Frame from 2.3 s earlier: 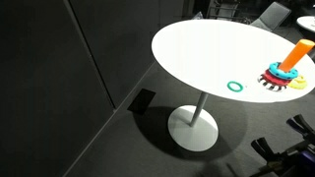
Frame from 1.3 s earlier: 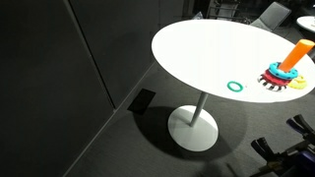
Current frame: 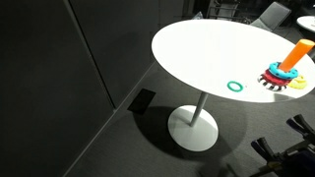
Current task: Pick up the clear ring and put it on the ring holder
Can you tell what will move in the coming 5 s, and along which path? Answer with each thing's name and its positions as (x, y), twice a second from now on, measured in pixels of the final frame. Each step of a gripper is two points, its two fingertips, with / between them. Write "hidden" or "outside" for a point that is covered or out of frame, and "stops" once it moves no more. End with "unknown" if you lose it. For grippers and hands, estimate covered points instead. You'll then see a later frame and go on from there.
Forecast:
gripper: outside outside outside outside outside/(310, 61) (298, 64)/(286, 72) (280, 78)/(269, 86) (267, 83)/(256, 91) (260, 85)/(249, 93) (258, 87)/(247, 95) (256, 90)/(247, 96)

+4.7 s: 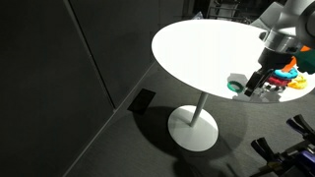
clear plastic ring: (254, 89) (254, 89) (254, 87) (255, 84) (259, 74) (267, 60) (284, 45) (301, 34) (310, 32) (313, 34) (313, 36)
gripper: (258, 87)/(247, 95) (254, 91)/(248, 96) (252, 92)/(249, 94) (252, 85)/(249, 87) (255, 76)/(252, 78) (264, 62)/(260, 64) (280, 45)/(275, 47) (300, 34)/(295, 36) (311, 32)/(306, 33) (313, 34)/(309, 35) outside/(312, 39)

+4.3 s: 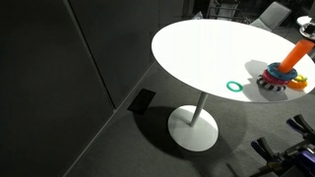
clear plastic ring: (313, 33) (313, 35) (313, 38) (313, 40) (313, 42) (312, 44) (311, 44) (309, 43) stops
gripper: (313, 32)/(308, 33) outside/(311, 37) outside/(312, 39) outside/(310, 43) (313, 45)/(309, 46) (313, 45)/(309, 46) (313, 39)/(307, 40) outside/(302, 38) outside/(300, 36) outside/(296, 37) (311, 39)/(293, 39)

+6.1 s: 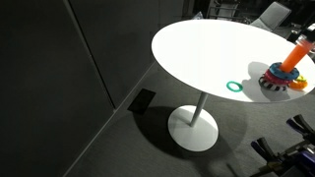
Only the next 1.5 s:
clear plastic ring: (308, 44) (299, 54) (290, 64) (289, 66)
gripper: (308, 42)/(291, 42) (307, 41)/(290, 41) (307, 42)/(290, 41) outside/(305, 40)

